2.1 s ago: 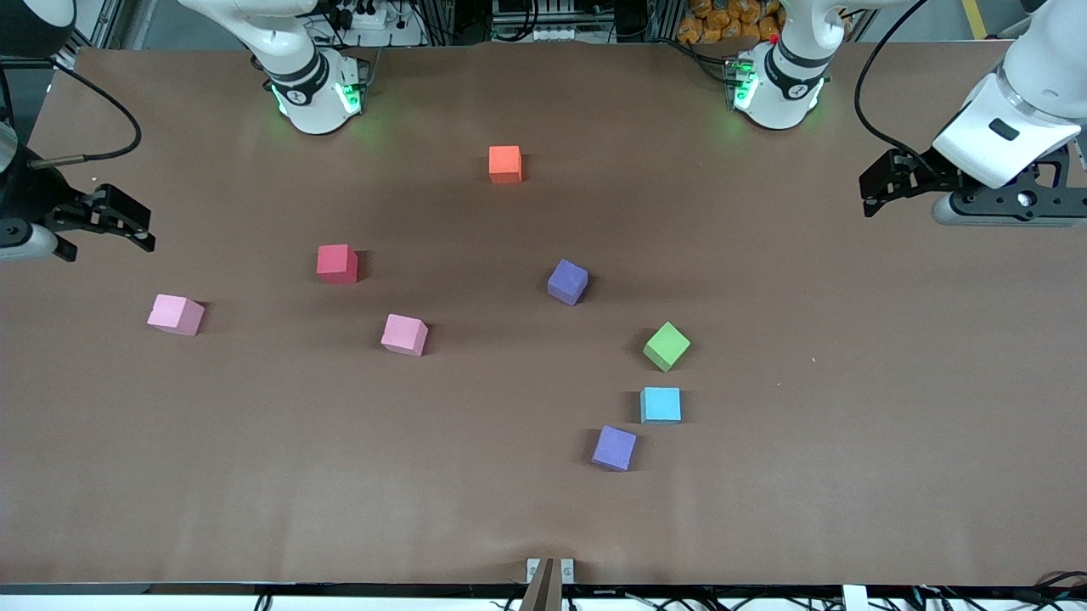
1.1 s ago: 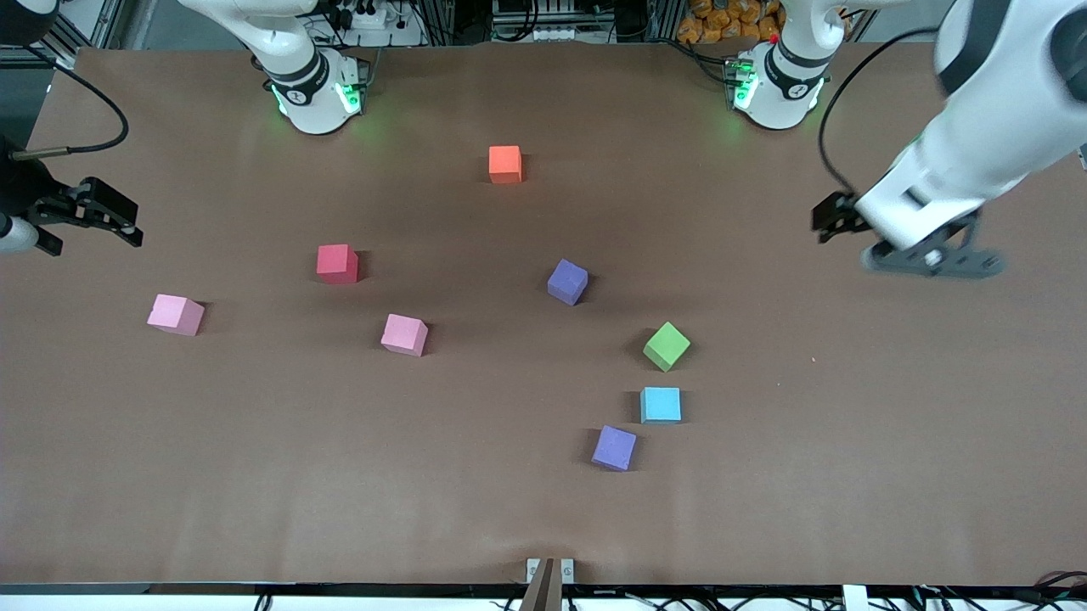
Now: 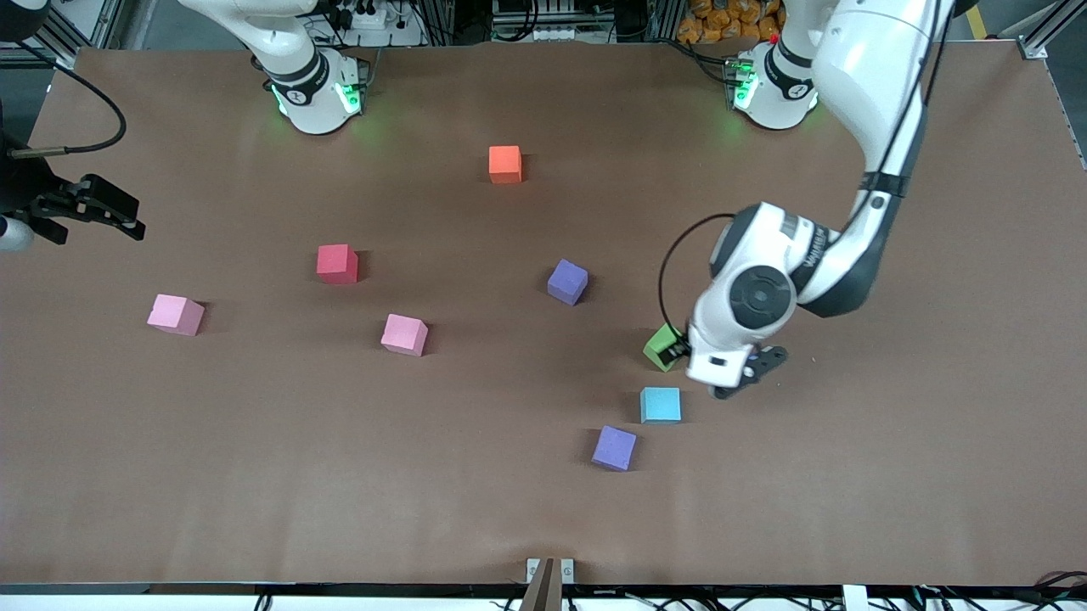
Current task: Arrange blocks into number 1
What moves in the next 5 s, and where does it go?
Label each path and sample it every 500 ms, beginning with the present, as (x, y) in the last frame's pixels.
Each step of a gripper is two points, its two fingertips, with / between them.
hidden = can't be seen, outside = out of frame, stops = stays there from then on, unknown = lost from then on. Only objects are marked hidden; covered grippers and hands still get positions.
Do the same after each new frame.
orange block: (504, 163) (504, 163) (504, 163) (504, 163) (504, 163) hidden hidden (504, 163) (506, 165) (506, 183) (505, 208)
robot's left gripper: (672, 355)/(713, 328) (679, 377)/(707, 340) (653, 362)/(682, 327) (641, 354)/(671, 320) (535, 270)/(574, 248) (480, 179)/(521, 169) (487, 172)/(527, 171) (482, 165)/(522, 164) (490, 162)/(518, 162) (486, 180)/(512, 184) (489, 214)/(515, 218)
robot's right gripper: (72, 239)/(143, 235) (82, 245)/(152, 240) (138, 269)/(201, 263) (226, 277)/(283, 272) (290, 292)/(344, 290) (336, 304)/(385, 304) (369, 318)/(415, 321) (389, 324)/(433, 326) (381, 327)/(426, 329) (380, 332)/(424, 334) (387, 333)/(417, 335)

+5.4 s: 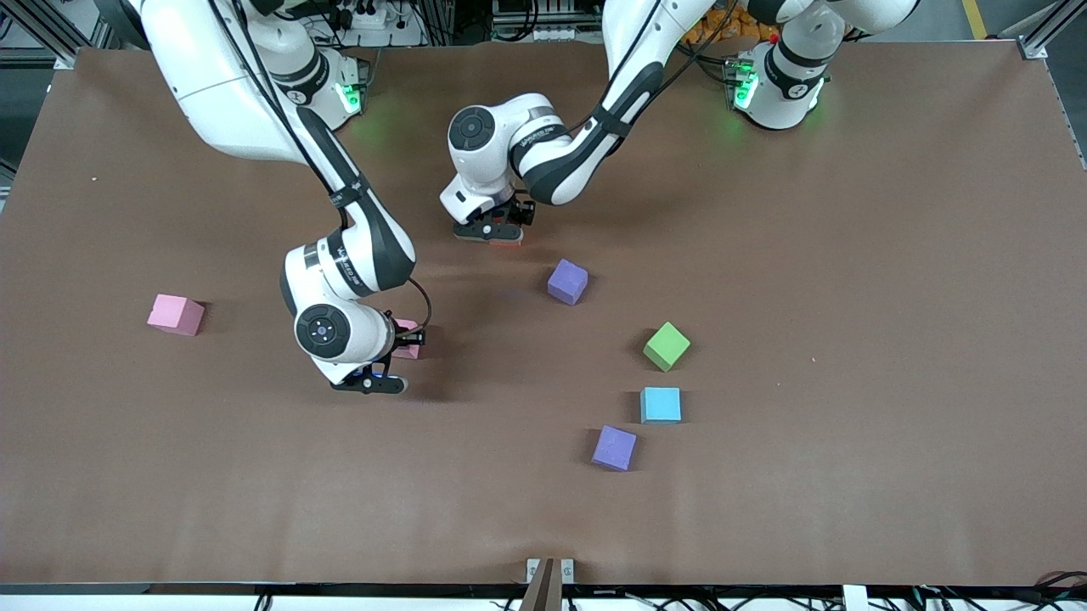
pink block: (401, 338) (401, 335) (412, 328) (430, 314) (446, 303) (458, 297) (469, 290) (476, 285) (487, 281) (501, 271) (503, 265)
purple block: (567, 282) (567, 282) (567, 282) hidden hidden hidden hidden (571, 275) (586, 219) (572, 179) (555, 153)
robot's left gripper: (489, 225)/(515, 226) (490, 229)/(517, 229) (477, 238)/(520, 234) (535, 302)/(570, 274) (556, 314)/(580, 277) (559, 306)/(581, 268) (554, 297)/(575, 263) (565, 285)/(579, 263) (575, 223)/(592, 204) (558, 181)/(578, 168) (540, 150)/(563, 142)
robot's right gripper: (384, 336)/(414, 337) (383, 332)/(412, 333) (396, 323)/(425, 324) (409, 314)/(439, 315) (442, 293)/(471, 292) (461, 279)/(490, 277) (459, 280)/(488, 278) (460, 280)/(489, 278) (472, 277)/(501, 275) (484, 265)/(512, 263) (488, 262)/(515, 259)

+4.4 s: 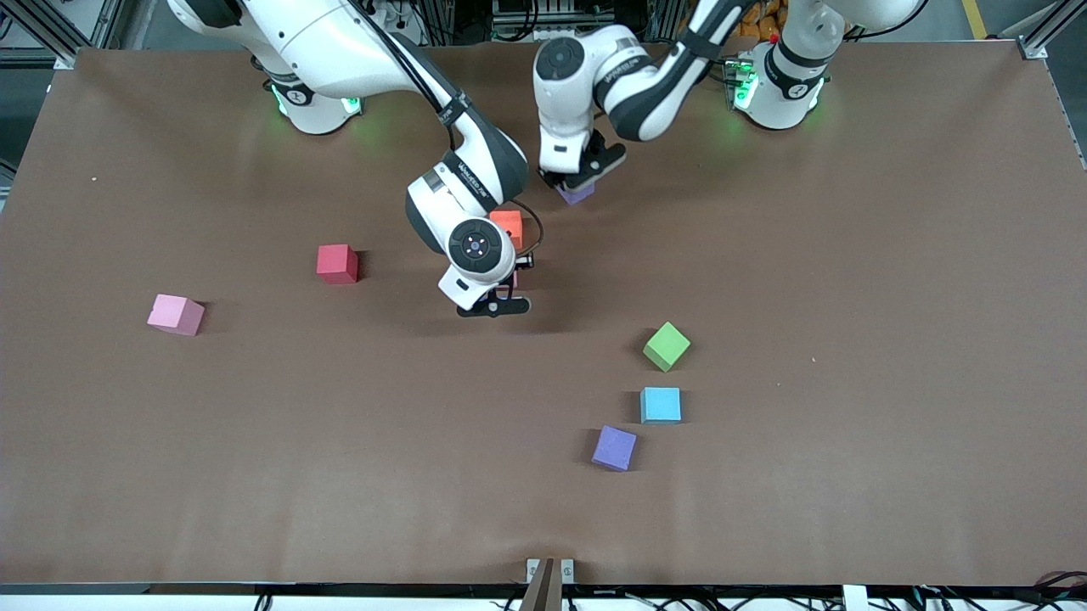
purple block: (574, 183) (558, 156) (538, 140) (529, 140) (521, 142) (514, 147) (514, 163) (511, 180) (506, 194) stops
robot's left gripper: (561, 187)/(581, 173) (542, 154)/(565, 145) (523, 134)/(547, 131) (516, 127)/(539, 126) (512, 131)/(535, 132) (500, 134)/(523, 135) (494, 152)/(517, 152) (500, 174)/(523, 175) (494, 188)/(518, 188) (497, 197)/(520, 197) (497, 201)/(521, 201)
robot's right gripper: (485, 266)/(513, 264) (487, 262)/(514, 260) (490, 258)/(517, 255) (490, 259)/(517, 257) (484, 259)/(520, 257) (465, 265)/(510, 264) (372, 288)/(422, 294) (328, 287)/(377, 292) (318, 278)/(364, 283) (301, 269)/(345, 273) (307, 269)/(349, 272)

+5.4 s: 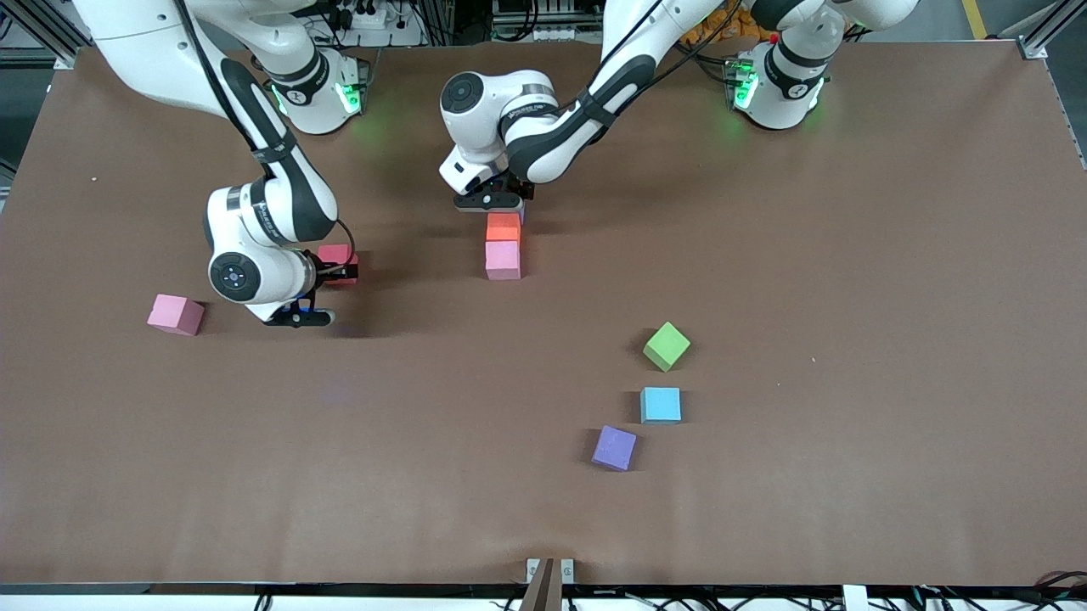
red block: (336, 263) (335, 266) (335, 279) (340, 295) (355, 309) (374, 323) (393, 331) (424, 329) (471, 316) (499, 301) hidden
robot's left gripper: (495, 203)/(518, 203) (486, 202)/(522, 202) (499, 219)/(542, 214) (598, 314)/(645, 299) (631, 345)/(669, 318) (647, 359)/(681, 329) (644, 357)/(678, 328) (648, 361)/(681, 331) (651, 357)/(676, 335) stops
robot's right gripper: (309, 270)/(349, 270) (318, 270)/(345, 270) (321, 285)/(348, 284) (322, 303)/(350, 303) (339, 315)/(368, 315) (356, 332)/(385, 334) (372, 337)/(401, 339) (405, 337)/(433, 342) (456, 317)/(485, 321) (484, 303)/(512, 305) (480, 302)/(508, 301)

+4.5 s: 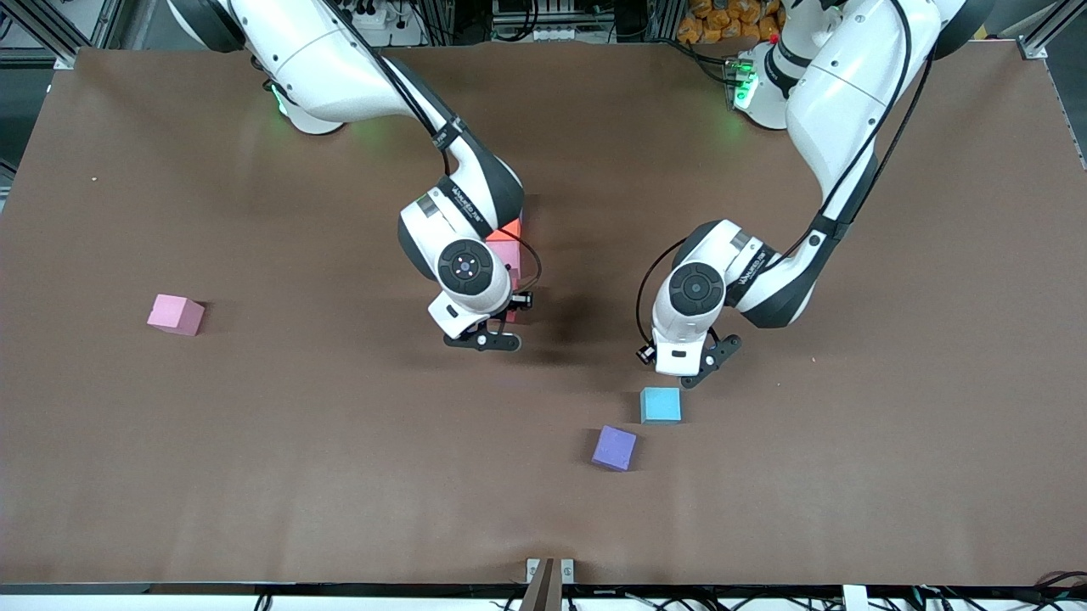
robot's left gripper: (653, 356)/(674, 338) (653, 355)/(673, 339) (653, 354)/(674, 338) (639, 316)/(662, 303) (628, 290)/(652, 280) (629, 281)/(653, 272) (620, 262)/(645, 254) (588, 220)/(613, 214) (529, 134)/(554, 133) (498, 131)/(521, 131) (495, 158)/(518, 157)
robot's right gripper: (484, 303)/(512, 305) (480, 302)/(508, 301) (480, 302)/(508, 301) (484, 299)/(511, 297) (485, 297)/(513, 295) (484, 295)/(518, 293) (475, 302)/(519, 301) (415, 313)/(463, 318) (331, 313)/(381, 326) (277, 309)/(330, 324) (225, 304)/(280, 317)

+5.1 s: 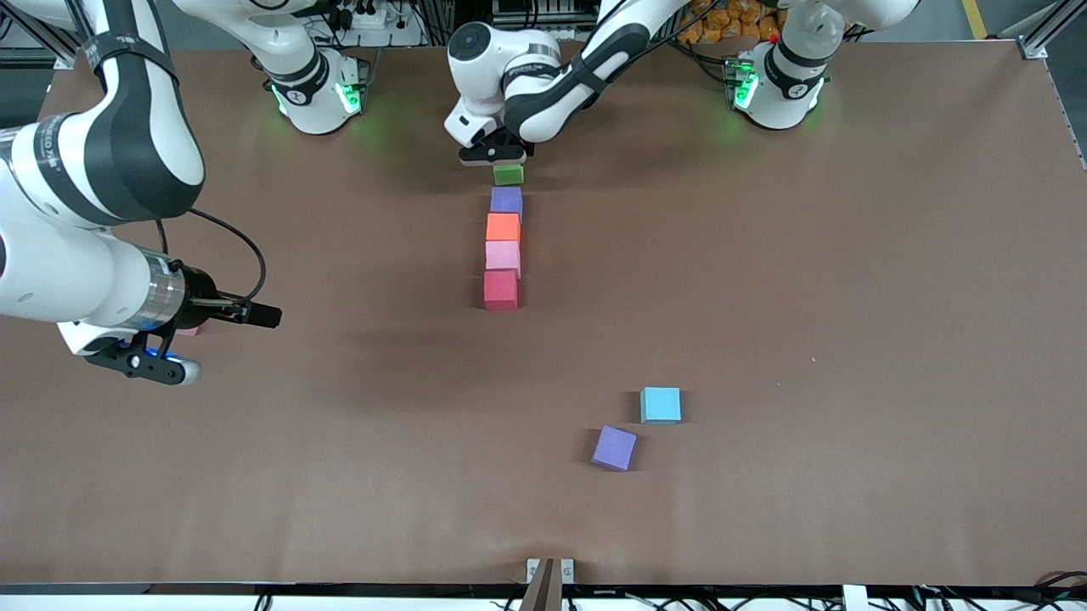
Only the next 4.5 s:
robot's left gripper: (494, 162)/(518, 161) (492, 171)/(516, 171) (492, 177)/(516, 176) (494, 179)/(517, 178) (490, 176)/(531, 173) (543, 242)/(592, 231) (698, 339)/(752, 319) (743, 304)/(802, 291) (822, 260)/(889, 253) (871, 205)/(947, 209)
robot's right gripper: (224, 304)/(278, 317) (219, 305)/(275, 318) (185, 299)/(243, 310) (93, 275)/(160, 276) (51, 254)/(122, 254) (55, 241)/(125, 242) stops

